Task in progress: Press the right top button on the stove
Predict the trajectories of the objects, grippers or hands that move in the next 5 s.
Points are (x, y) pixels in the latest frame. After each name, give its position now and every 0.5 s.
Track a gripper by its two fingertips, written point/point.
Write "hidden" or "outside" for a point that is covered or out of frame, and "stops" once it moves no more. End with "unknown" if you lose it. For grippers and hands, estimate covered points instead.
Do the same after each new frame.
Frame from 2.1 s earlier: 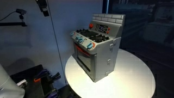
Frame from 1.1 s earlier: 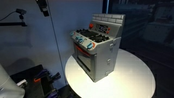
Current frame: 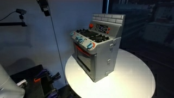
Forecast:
gripper: (47, 16)/(44, 12) (55, 13)/(51, 10) (65, 12)/(61, 8) (77, 12)/(72, 8) (90, 15)/(84, 11) (97, 17)/(91, 13) (97, 17)/(91, 13) (99, 22)/(94, 17) (105, 26)/(99, 21) (109, 28)/(103, 24) (111, 29)/(104, 24)

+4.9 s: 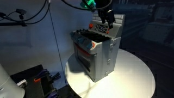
gripper: (111, 29)/(104, 24) (112, 30)/(105, 26) (114, 32)/(108, 28) (114, 33)/(108, 28) (114, 33)/(108, 28) (113, 33)/(107, 29) (114, 34)/(108, 29) (115, 34)/(109, 29) (115, 34)/(109, 29) (115, 34)/(109, 29) (113, 33)/(107, 28)

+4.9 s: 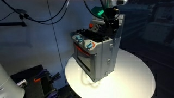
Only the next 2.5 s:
gripper: (114, 33)/(108, 28) (110, 33)/(105, 28) (105, 31)/(99, 26) (102, 29)/(96, 26) (99, 29)/(93, 26) (94, 27)/(89, 24)

